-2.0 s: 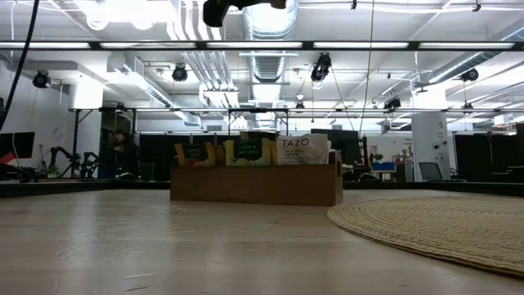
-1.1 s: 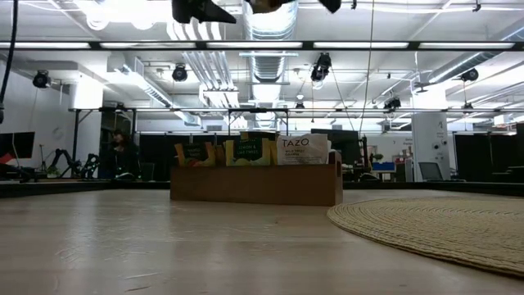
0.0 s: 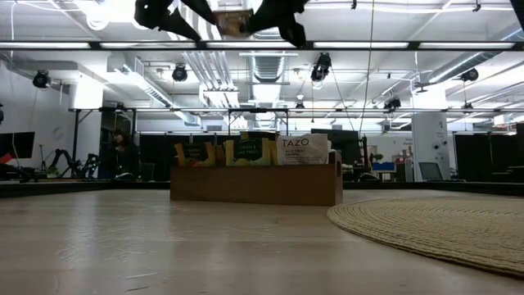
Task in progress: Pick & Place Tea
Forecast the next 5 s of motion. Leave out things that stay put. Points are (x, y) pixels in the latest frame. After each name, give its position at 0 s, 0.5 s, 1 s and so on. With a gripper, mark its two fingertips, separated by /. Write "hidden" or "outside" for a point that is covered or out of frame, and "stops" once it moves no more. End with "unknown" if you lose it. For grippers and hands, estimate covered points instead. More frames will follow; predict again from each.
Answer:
orange tea packet: (233, 23) (244, 4) hidden hidden hidden hidden hidden hidden hidden hidden hidden
robot's left gripper: (200, 36)/(215, 21) (212, 15)/outside outside outside outside outside outside outside outside outside outside
robot's right gripper: (248, 33)/(248, 33) (258, 7)/(258, 7) outside outside outside outside outside outside outside outside outside

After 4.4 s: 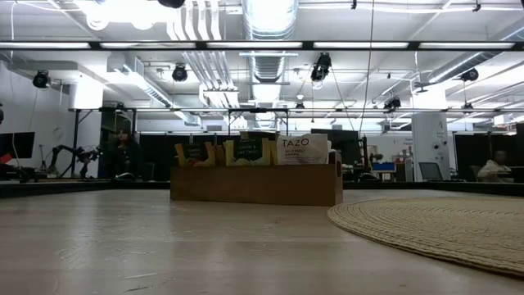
orange tea packet: hidden hidden (240, 39) (230, 84) (223, 106) (227, 124) (224, 99) (219, 64) (213, 28) stops
robot's left gripper: outside outside outside outside outside outside outside (179, 9)/outside (202, 18)/(206, 2) (210, 26)/(214, 12) (212, 24)/(212, 24)
robot's right gripper: outside outside (247, 34)/(247, 34) (237, 82)/(237, 82) (225, 97)/(225, 97) (231, 113)/(231, 113) (232, 135)/(232, 135) (220, 72)/(220, 72) (220, 21)/(220, 21) (222, 24)/(222, 24) (223, 25)/(223, 25)

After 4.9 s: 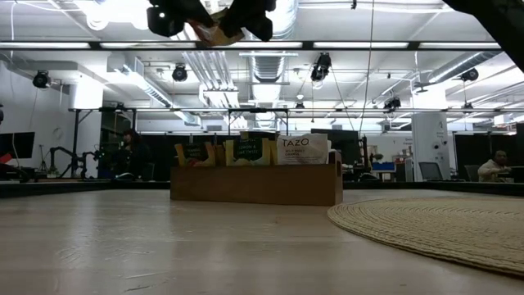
robot's left gripper: (212, 24)/(212, 24) (206, 16)/(206, 16) outside outside outside outside outside outside outside outside outside
robot's right gripper: (222, 25)/(222, 25) outside outside outside outside outside outside outside outside outside outside

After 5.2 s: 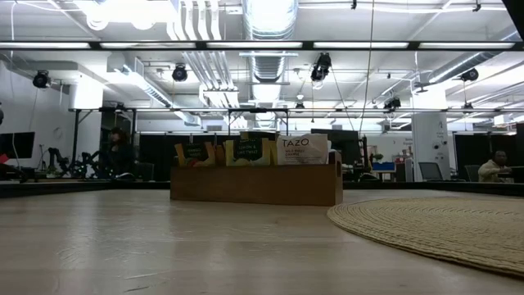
orange tea packet: hidden hidden (224, 14) (232, 86) (228, 117) (221, 138) (222, 149) (223, 154) stops
robot's left gripper: outside outside outside outside outside outside outside outside outside outside (47, 41)/(23, 15)
robot's right gripper: outside outside (237, 11)/(237, 11) (242, 75)/(242, 75) (240, 108)/(240, 108) (226, 127)/(226, 127) (228, 140)/(228, 140) (227, 139)/(233, 142) (228, 88)/(240, 98) (245, 67)/(256, 79) (253, 44)/(263, 59)

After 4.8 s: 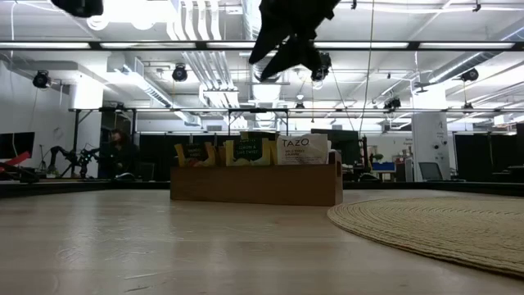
yellow and red tea packet: hidden hidden hidden hidden hidden hidden hidden hidden (120, 91) (178, 58) (252, 16)
robot's left gripper: outside outside outside outside outside outside outside outside (95, 101)/(95, 101) (219, 29)/(219, 29) (251, 16)/(251, 16)
robot's right gripper: (250, 66)/(261, 78) (257, 23)/(268, 41) (258, 5)/(270, 28) (258, 5)/(271, 28) (259, 6)/(271, 28) (259, 6)/(271, 28) (259, 8)/(271, 30) (258, 9)/(270, 29) outside outside/(286, 3) outside/(282, 5)

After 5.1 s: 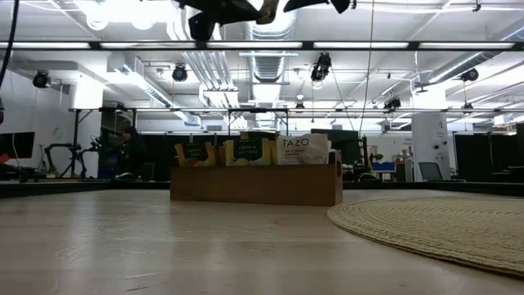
yellow and red tea packet: (267, 7) (272, 4) (277, 0) (277, 3) (275, 11) (270, 7) (264, 1) (261, 0) hidden hidden hidden
robot's left gripper: (258, 13)/(258, 13) (272, 1)/(272, 1) (265, 5)/outside (234, 16)/(243, 4) (225, 12)/outside (245, 7)/outside (253, 3)/outside outside outside outside outside
robot's right gripper: outside/(282, 8) (277, 1)/(281, 5) (280, 0)/(280, 0) (282, 4)/(282, 4) (280, 20)/(280, 20) (276, 14)/(276, 14) (271, 2)/(271, 2) outside outside outside outside

